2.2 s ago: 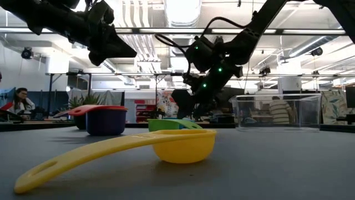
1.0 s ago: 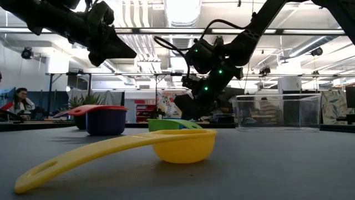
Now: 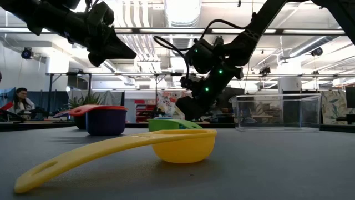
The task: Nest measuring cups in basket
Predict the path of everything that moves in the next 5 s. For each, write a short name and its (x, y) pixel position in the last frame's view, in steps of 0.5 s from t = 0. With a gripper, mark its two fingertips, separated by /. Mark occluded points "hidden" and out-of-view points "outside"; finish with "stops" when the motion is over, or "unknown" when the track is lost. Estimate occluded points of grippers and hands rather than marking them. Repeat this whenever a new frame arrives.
teal measuring cup: (169, 123) (169, 123) (169, 123) (169, 123) (169, 123) (179, 60) (187, 26) (190, 20) (189, 20) (188, 18) (186, 17)
robot's left gripper: (135, 57)/(135, 57) (135, 57)/(135, 57) (134, 58)/(134, 58) (134, 59)/(134, 59) (134, 60)/(134, 60) (134, 54)/(134, 54) (153, 29)/(153, 28) (178, 35)/(182, 17) (186, 38)/(191, 17) (192, 41)/(197, 21) (192, 37)/(197, 19)
robot's right gripper: (187, 119)/(187, 119) (173, 113)/(176, 113) (157, 105)/(169, 106) (153, 130)/(168, 126) (155, 126)/(166, 123) (154, 62)/(162, 71) (183, 5)/(182, 21) (182, 4)/(182, 19) (182, 4)/(182, 19) (180, 1)/(180, 17) outside/(177, 16)

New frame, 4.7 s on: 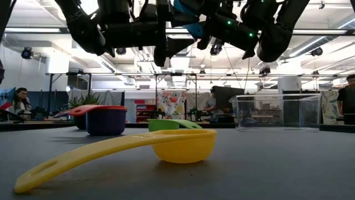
teal measuring cup: (187, 17) (185, 16) (182, 16) (178, 16) (159, 31) (119, 58) (103, 95) (100, 106) (100, 110) stops
robot's left gripper: (193, 40)/(197, 21) (193, 36)/(196, 20) (194, 33)/(195, 25) (190, 39)/(192, 33) (165, 52)/(166, 46) (97, 84)/(98, 81) (77, 99)/(78, 96) (74, 100)/(76, 95) (79, 81)/(80, 74) (128, 34)/(128, 25) (135, 57)/(136, 49)
robot's right gripper: (179, 0)/(180, 16) (174, 1)/(175, 16) (173, 1)/(174, 16) outside/(173, 21) outside/(176, 16) (185, 11)/(185, 29) (185, 16)/(186, 33) (186, 19)/(187, 36) (204, 7)/(204, 23) (219, 16)/(215, 34) (201, 51)/(201, 59)

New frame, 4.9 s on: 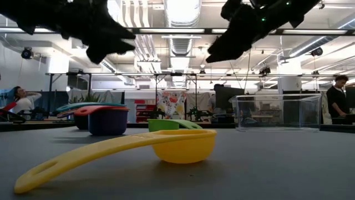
teal measuring cup: (100, 110) (100, 110) (100, 110) (100, 110) (100, 110) (100, 110) (100, 110) (100, 110) (100, 110) (100, 110) (81, 111)
green measuring cup: (169, 127) (169, 127) (169, 127) (165, 121) (144, 93) (114, 79) (112, 95) (114, 109) (114, 109) (110, 109) (85, 109)
purple measuring cup: (104, 121) (104, 121) (104, 121) (104, 121) (104, 121) (104, 121) (104, 121) (104, 121) (104, 121) (104, 121) (87, 121)
red measuring cup: (103, 113) (103, 113) (103, 113) (103, 113) (103, 113) (103, 113) (103, 113) (103, 113) (103, 113) (103, 113) (83, 113)
robot's left gripper: (134, 48)/(135, 39) (152, 76)/(152, 73) (161, 120)/(158, 124) (158, 128)/(158, 128) (133, 88)/(133, 88) (106, 83)/(106, 83) (108, 83)/(104, 83) (145, 65)/(143, 63) (152, 100)/(151, 102) (135, 109)/(132, 111) (102, 101)/(98, 102)
robot's right gripper: (206, 51)/(205, 59) (199, 39)/(200, 48) (206, 44)/(205, 52) (207, 45)/(206, 54) (207, 45)/(207, 54) (205, 42)/(205, 51) (206, 43)/(206, 53) (206, 44)/(206, 53) stops

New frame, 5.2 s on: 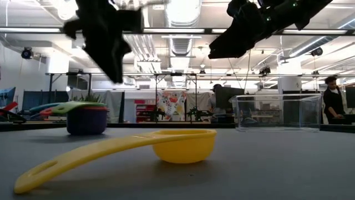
robot's left gripper: (119, 84)/(115, 84) (140, 32)/(138, 28) (133, 16)/(132, 10) (135, 10)/(134, 2) (145, 14)/(144, 4) (152, 5)/outside outside outside outside stops
robot's right gripper: (209, 46)/(208, 55) (242, 22)/(233, 43) (249, 38)/(243, 56) (320, 41)/(282, 70) outside outside outside outside outside outside (341, 36)/(341, 36)

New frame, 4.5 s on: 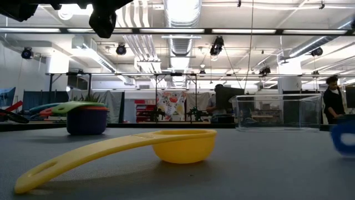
blue measuring cup: (349, 137) hidden hidden hidden hidden (354, 115) (270, 58) (184, 32) (159, 52) (148, 79) (134, 72)
robot's left gripper: outside outside outside outside outside outside outside outside outside (94, 42)/(92, 35) (99, 55)/(99, 43)
robot's right gripper: outside (341, 36)/(341, 36) outside outside outside outside (288, 56)/(288, 56) (205, 39)/(205, 40) (175, 55)/(175, 55) (166, 81)/(166, 81) (152, 71)/(152, 71)

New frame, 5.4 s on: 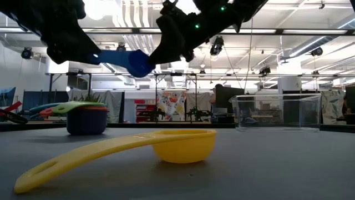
green measuring cup: (80, 109) (80, 109) (80, 109) (80, 109) (86, 110) stops
blue measuring cup: (128, 62) (125, 61) (111, 67) (97, 72) (82, 86) (80, 93) (78, 100) (75, 106) stops
robot's left gripper: (100, 62)/(100, 54) (100, 60)/(100, 60) (98, 60)/(98, 60) (78, 65)/(78, 65) (60, 76)/(60, 76) (52, 77)/(53, 73) (44, 79)/(47, 64) (80, 17)/outside (93, 12)/outside (95, 15)/outside (95, 15)/outside
robot's right gripper: (148, 63)/(148, 63) (146, 61)/(146, 61) (157, 60)/(161, 62) (167, 67)/(169, 68) (165, 64)/(167, 66) (162, 60)/(165, 62) (164, 61)/(166, 63) (197, 50)/(188, 59) (202, 42)/(191, 54) (187, 100)/(179, 108) (176, 121)/(170, 125)

